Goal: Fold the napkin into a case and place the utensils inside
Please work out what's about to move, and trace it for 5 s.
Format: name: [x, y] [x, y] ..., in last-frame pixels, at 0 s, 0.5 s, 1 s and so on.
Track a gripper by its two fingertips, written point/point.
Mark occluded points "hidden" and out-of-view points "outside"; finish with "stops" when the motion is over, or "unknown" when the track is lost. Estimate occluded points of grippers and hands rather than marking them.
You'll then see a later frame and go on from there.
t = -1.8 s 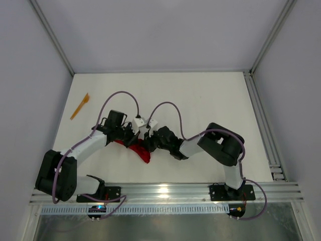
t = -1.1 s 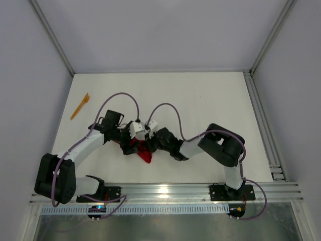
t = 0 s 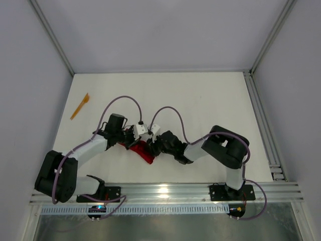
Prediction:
red cloth napkin: [136, 149] [136, 149] [136, 148] [134, 147] [130, 147] [129, 148] [130, 151] [130, 152] [130, 152] [127, 154] [127, 153]
robot's left gripper: [141, 143]/[141, 143] [140, 145]/[140, 145] [138, 144]/[140, 153] [120, 134]/[124, 142] [119, 132]/[122, 135] [117, 141]/[117, 141] [114, 147]/[114, 147] [114, 146]/[114, 146] stops
robot's right gripper: [144, 149]/[146, 146] [146, 149]/[146, 148] [147, 148]/[147, 148] [145, 151]/[145, 151] [142, 152]/[142, 152] [142, 152]/[142, 152] [141, 155]/[143, 147] [137, 168]/[138, 155] [142, 144]/[143, 143] [137, 155]/[138, 154] [134, 150]/[135, 150]

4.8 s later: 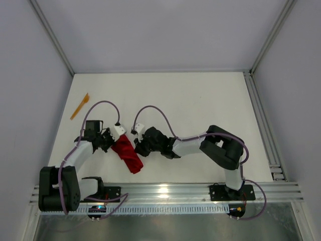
red cloth napkin: [127, 153] [126, 153] [125, 153] [124, 153] [124, 153] [123, 153] [123, 153] [123, 153] [122, 154] [131, 149] [145, 142]
robot's left gripper: [114, 144]/[114, 144] [113, 143]/[113, 143] [113, 143]/[113, 143] [113, 140]/[113, 140] [113, 140]/[113, 140] [113, 140]/[113, 140] [113, 139]/[113, 139] [113, 140]/[113, 140] [112, 140]/[112, 140] [111, 138]/[113, 143] [111, 129]/[116, 135]
robot's right gripper: [135, 151]/[135, 150] [130, 153]/[131, 152] [128, 157]/[128, 157] [130, 156]/[131, 155] [133, 160]/[133, 159] [134, 162]/[136, 159] [129, 134]/[136, 129] [122, 138]/[128, 137] [118, 141]/[122, 141] [121, 142]/[121, 142] [134, 136]/[134, 136]

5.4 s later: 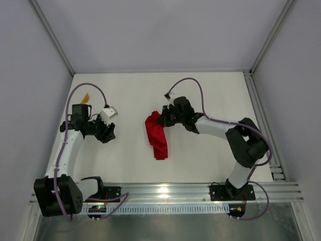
red cloth napkin: [157, 135] [180, 130] [200, 121] [193, 129] [175, 137] [164, 145] stops
robot's left gripper: [110, 131]/[115, 137] [109, 131]/[114, 137] [108, 131]/[113, 137] [107, 131]/[112, 137] [106, 130]/[112, 136] [105, 130]/[111, 135] [104, 129]/[110, 135] [78, 118]/[88, 120] [65, 110]/[73, 110] [67, 109]/[73, 109] [75, 113]/[78, 114]
robot's right gripper: [157, 123]/[157, 123] [180, 117]/[180, 117] [201, 109]/[201, 109] [189, 118]/[189, 118] [162, 133]/[162, 133] [149, 146]/[151, 143] [138, 163]/[142, 151] [152, 133]/[162, 125] [160, 126]/[172, 118] [162, 123]/[174, 116] [154, 123]/[165, 115]

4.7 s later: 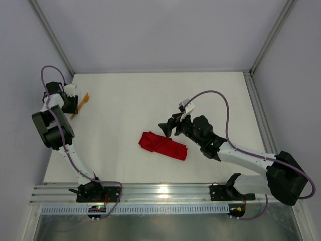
orange plastic fork: [80, 106] [81, 107] [83, 108] [91, 114] [102, 118] [123, 128] [125, 134] [128, 134] [148, 140] [174, 144] [181, 145]
orange plastic knife: [79, 106] [78, 106] [78, 106] hidden [70, 104] stops
robot's left gripper: [73, 113]/[78, 113] [77, 113]/[79, 113] [78, 112]/[81, 112] [90, 119]/[90, 119] [100, 124]/[100, 124] [120, 134]/[120, 134] [122, 136]/[122, 136] [121, 137]/[121, 137] [121, 130]/[126, 140] [134, 131]/[138, 138] [141, 136]/[144, 140]
robot's right gripper: [159, 124]/[172, 116] [153, 123]/[164, 114] [154, 124]/[165, 116] [161, 121]/[174, 115] [156, 124]/[166, 122] [141, 118]/[152, 116] [136, 125]/[142, 124] [137, 126]/[138, 126] [159, 134]/[159, 134] [193, 144]/[193, 144] [195, 145]/[195, 145]

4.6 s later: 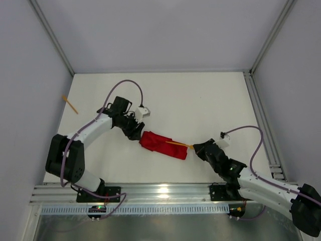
orange plastic fork: [181, 145] [181, 145] [181, 146] [175, 145] [169, 145] stops
robot's left gripper: [137, 133]/[140, 139] [142, 138]/[143, 140] [143, 139]/[143, 140] [143, 140]/[143, 140] [143, 140]/[143, 140] [143, 140]/[143, 140] [143, 140]/[143, 140] [140, 132]/[141, 134] [126, 121]/[130, 125] [72, 97]/[86, 96] [61, 104]/[74, 99]
robot's right gripper: [195, 146]/[195, 146] [196, 145]/[196, 145] [194, 147]/[194, 147] [190, 146]/[190, 146] [181, 144]/[181, 144] [178, 143]/[178, 143] [177, 142]/[177, 143] [172, 139]/[181, 144] [178, 139]/[192, 144] [178, 133]/[193, 135] [173, 134]/[189, 135]

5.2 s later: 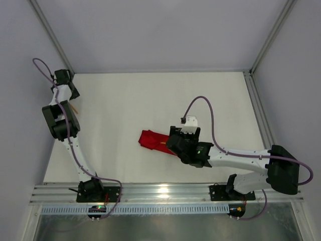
orange plastic knife: [70, 104] [71, 104] [85, 115] [104, 129] [114, 140] [118, 148] [117, 148] [116, 148] [117, 149] [120, 151] [124, 154]
robot's left gripper: [64, 104]/[74, 99] [69, 107]/[73, 105] [79, 111]/[79, 111] [103, 129]/[103, 129] [113, 142]/[113, 142] [115, 150]/[115, 150] [115, 150]/[115, 150] [115, 150]/[115, 150] [115, 151]/[115, 151] [115, 154]/[115, 154] [113, 150]/[117, 160]
robot's right gripper: [173, 134]/[189, 134] [176, 133]/[192, 133] [178, 129]/[195, 130] [160, 132]/[173, 127] [133, 133]/[143, 128] [127, 137]/[131, 136] [125, 142]/[127, 141] [126, 143]/[126, 143] [126, 144]/[126, 144] [126, 142]/[126, 142] [131, 143]/[131, 143]

